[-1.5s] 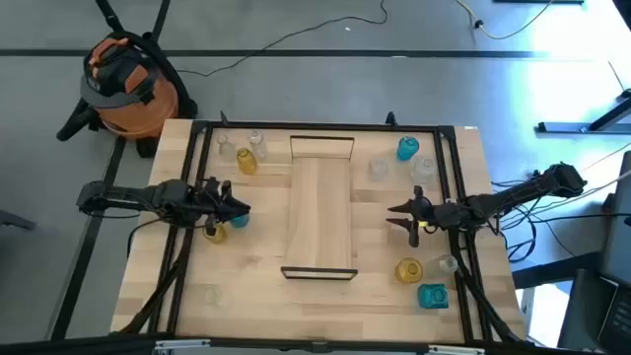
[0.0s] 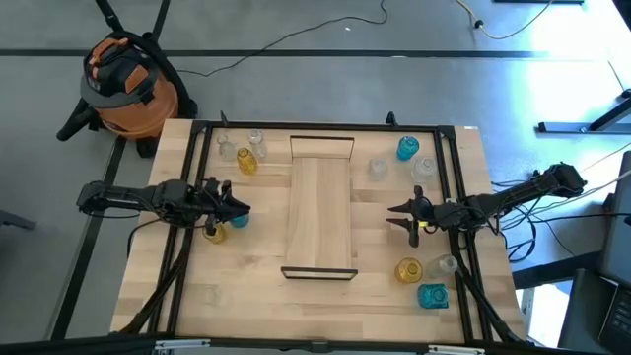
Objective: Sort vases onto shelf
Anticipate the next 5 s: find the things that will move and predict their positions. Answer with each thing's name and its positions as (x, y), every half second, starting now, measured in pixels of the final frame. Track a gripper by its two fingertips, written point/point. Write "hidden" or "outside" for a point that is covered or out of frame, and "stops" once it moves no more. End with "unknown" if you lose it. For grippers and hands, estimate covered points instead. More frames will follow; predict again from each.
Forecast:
robot's left gripper: (251, 209)/(250, 212) (251, 209)/(250, 212) (251, 209)/(250, 212) (249, 182)/(250, 185) (226, 149)/(226, 148) (216, 143)/(214, 143) (219, 149)/(218, 152) (233, 136)/(237, 139) (248, 137)/(257, 141) (250, 129)/(259, 134) (252, 131)/(261, 137)
robot's right gripper: (387, 218)/(388, 211) (387, 216)/(388, 209) (386, 215)/(387, 208) (404, 180)/(402, 177) (434, 144)/(431, 144) (443, 126)/(442, 123) (401, 120)/(402, 118) (401, 114)/(402, 111) (399, 116)/(400, 112) stops

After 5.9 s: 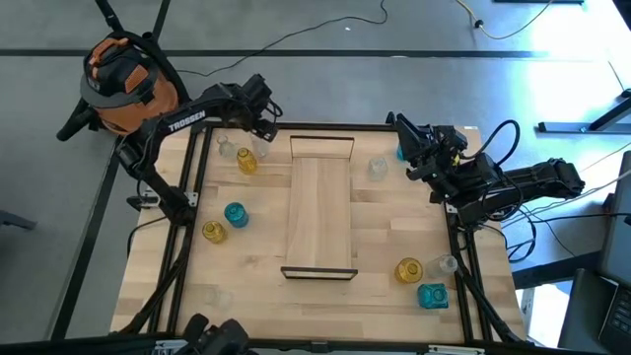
tall clear glass vase: (258, 145) (259, 145) (260, 145) (260, 145) (260, 145) (260, 145) (258, 147) (260, 149) (283, 154) (313, 165) (317, 168)
slim amber glass vase: (246, 162) (246, 162) (246, 162) (246, 162) (246, 162) (246, 162) (246, 162) (240, 168) (233, 177) stops
robot's left gripper: (255, 126)/(265, 131) (248, 122)/(258, 127) (251, 127)/(261, 131) (251, 127)/(261, 131) (246, 123)/(256, 128) (250, 131)/(260, 135) (254, 138)/(256, 139) (252, 140)/(253, 141) (274, 146)/(275, 147) (302, 155)/(303, 157) (310, 160)/(311, 162)
robot's right gripper: (398, 120)/(399, 115) (397, 120)/(398, 116) (396, 121)/(396, 117) (393, 123)/(393, 119) (391, 125)/(391, 121) (390, 128)/(390, 123) (390, 130)/(389, 125) (387, 132)/(386, 127) (384, 131)/(384, 127) (386, 134)/(386, 128) (384, 137)/(384, 132)

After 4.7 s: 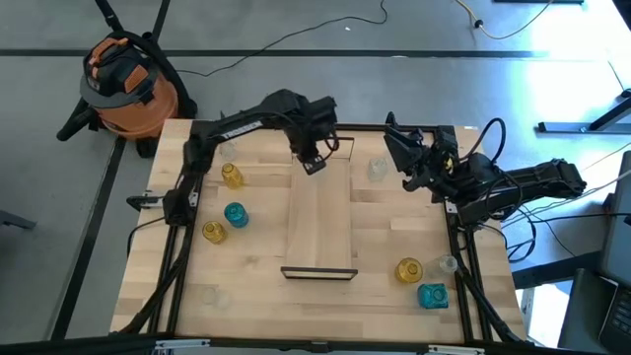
robot's left gripper: (308, 159)/(309, 161) (312, 157)/(313, 159) (317, 151)/(318, 153) (316, 151)/(317, 154) (315, 145)/(318, 153) (292, 133)/(296, 142) (247, 104)/(252, 114) (236, 113)/(240, 122) (249, 126)/(252, 132) stops
robot's right gripper: (386, 134)/(386, 129) (384, 138)/(384, 133) (384, 138)/(384, 132) (384, 137)/(384, 131) (385, 137)/(384, 131) (376, 145)/(376, 139) (386, 127)/(389, 122) (384, 151)/(389, 148) (408, 146)/(415, 145) (409, 139)/(415, 139) (405, 141)/(412, 140)

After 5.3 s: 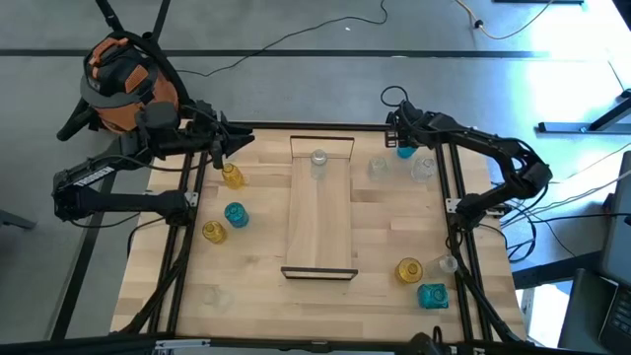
teal glass vase: (407, 147) (402, 149) (400, 155) (395, 157) (388, 158) (375, 171) (344, 195) (330, 205) (326, 211) (323, 209) (320, 207)
robot's left gripper: (253, 131)/(254, 137) (253, 131)/(254, 137) (253, 131)/(254, 137) (254, 132)/(256, 138) (259, 135)/(261, 142) (263, 139)/(265, 145) (263, 140)/(265, 147) (263, 140)/(265, 147) (263, 141)/(265, 148) (265, 181)/(266, 186) (284, 201)/(286, 204)
robot's right gripper: (403, 142)/(410, 142) (401, 146)/(402, 146) (402, 154)/(402, 154) (397, 162)/(397, 162) (396, 146)/(396, 146) (385, 167)/(385, 167) (351, 187)/(351, 187) (330, 189)/(330, 189) (327, 194)/(327, 194) (341, 224)/(341, 224) (329, 217)/(329, 217)

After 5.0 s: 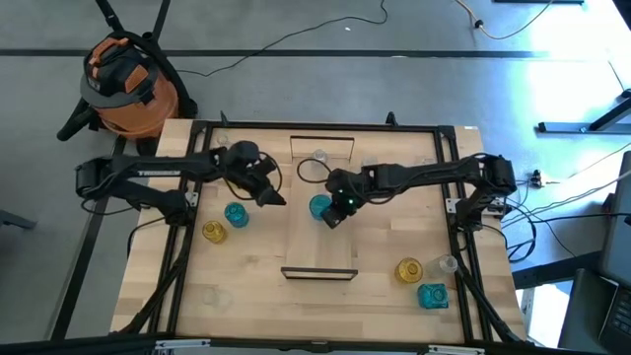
teal glass vase: (320, 207) (316, 201) (316, 196) (317, 192) stops
robot's left gripper: (284, 201)/(286, 204) (296, 200)/(299, 203) (303, 192)/(306, 194) (303, 191)/(307, 193) (304, 188)/(307, 190) (305, 186)/(308, 189) (300, 171)/(301, 173) (273, 156)/(271, 162) (256, 163)/(256, 169) (256, 159)/(257, 163) (256, 157)/(257, 161)
robot's right gripper: (329, 217)/(329, 217) (327, 204)/(327, 204) (327, 202)/(327, 202) (327, 198)/(327, 198) (327, 196)/(327, 196) (342, 189)/(342, 189) (373, 186)/(373, 186) (370, 182)/(370, 182) (416, 212)/(416, 212) (414, 254)/(418, 248) (416, 271)/(419, 265)

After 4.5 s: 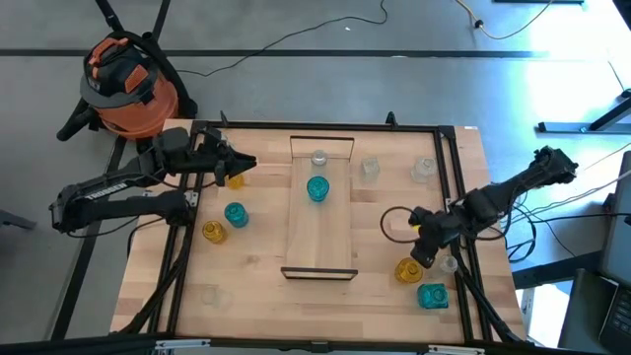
round amber glass vase: (408, 271) (405, 272) (402, 272) (401, 254) (358, 229) (328, 216) (322, 219) (319, 218) (320, 218) stops
robot's right gripper: (414, 254)/(418, 248) (416, 271)/(419, 265) (404, 268)/(407, 263) (405, 250)/(405, 249) (360, 211)/(360, 210) (329, 214)/(329, 213) (322, 215)/(323, 213) (321, 213)/(322, 211) (321, 212)/(323, 207) (338, 204)/(341, 199) (345, 203)/(348, 198)

